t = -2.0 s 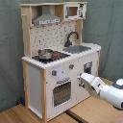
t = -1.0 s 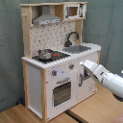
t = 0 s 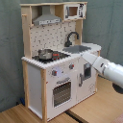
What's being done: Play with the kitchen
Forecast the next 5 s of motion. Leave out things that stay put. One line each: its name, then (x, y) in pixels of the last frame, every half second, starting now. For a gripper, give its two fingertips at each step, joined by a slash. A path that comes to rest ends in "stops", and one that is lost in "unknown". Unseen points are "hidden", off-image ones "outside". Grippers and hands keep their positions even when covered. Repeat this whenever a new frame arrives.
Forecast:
gripper: (82, 54)/(88, 59) (82, 48)/(89, 52) (82, 42)/(89, 45) (80, 37)/(87, 39) (78, 32)/(86, 34) (76, 28)/(84, 28) (76, 25)/(84, 24) (72, 23)/(80, 22) (70, 20)/(78, 20) (72, 17)/(80, 17) (73, 19)/(81, 18)

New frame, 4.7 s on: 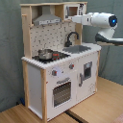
gripper: (73, 18)/(81, 18) (73, 18)/(81, 17) (72, 19)/(79, 18) (69, 17)/(77, 16) (66, 16)/(74, 15) (63, 16)/(71, 15) (61, 16)/(68, 15) (62, 14)/(66, 14) (65, 14)/(65, 14) (61, 14)/(69, 13) (62, 15)/(69, 14)

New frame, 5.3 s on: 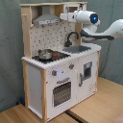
white toy microwave door: (74, 12) (75, 12) (76, 12) (77, 12) (79, 12) (78, 12) (76, 12) (75, 12) stops
gripper: (66, 15)/(66, 15) (69, 14)/(69, 14) (71, 14)/(71, 14) (74, 14)/(74, 14) (77, 14)/(77, 14) (78, 15)/(78, 15) (74, 14)/(81, 15) (73, 16)/(79, 16) (69, 19)/(76, 18) (68, 17)/(75, 16) (66, 17)/(74, 16)

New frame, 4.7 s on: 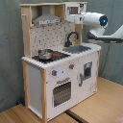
white toy microwave door: (74, 12) (74, 12) (74, 12) (74, 12) (75, 12) (76, 12) (77, 12) (78, 12) stops
gripper: (67, 16)/(74, 15) (66, 16)/(73, 15) (64, 16)/(72, 15) (68, 15)/(68, 15) (69, 15)/(69, 15) (71, 15)/(71, 15) (74, 15)/(74, 15) (72, 15)/(75, 15) (73, 12)/(80, 12) (76, 6)/(83, 6) (77, 1)/(84, 2)

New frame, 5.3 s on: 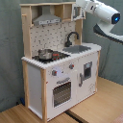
gripper: outside outside outside outside outside outside outside/(70, 0) outside outside outside/(68, 2) outside/(68, 6)

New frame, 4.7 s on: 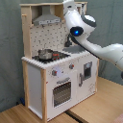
white toy microwave door: (78, 12) (78, 12) (78, 12) (78, 12) (78, 12) (78, 12) (78, 12) (80, 12) (83, 12) (85, 12) (87, 12)
gripper: outside/(68, 3) outside/(68, 8) (67, 0)/(67, 12) (68, 3)/(67, 14) (68, 9)/(68, 9) (68, 11)/(68, 11) (69, 12)/(69, 12) (75, 12)/(75, 12) (80, 13)/(80, 13) (85, 13)/(85, 13) (87, 15)/(87, 15)

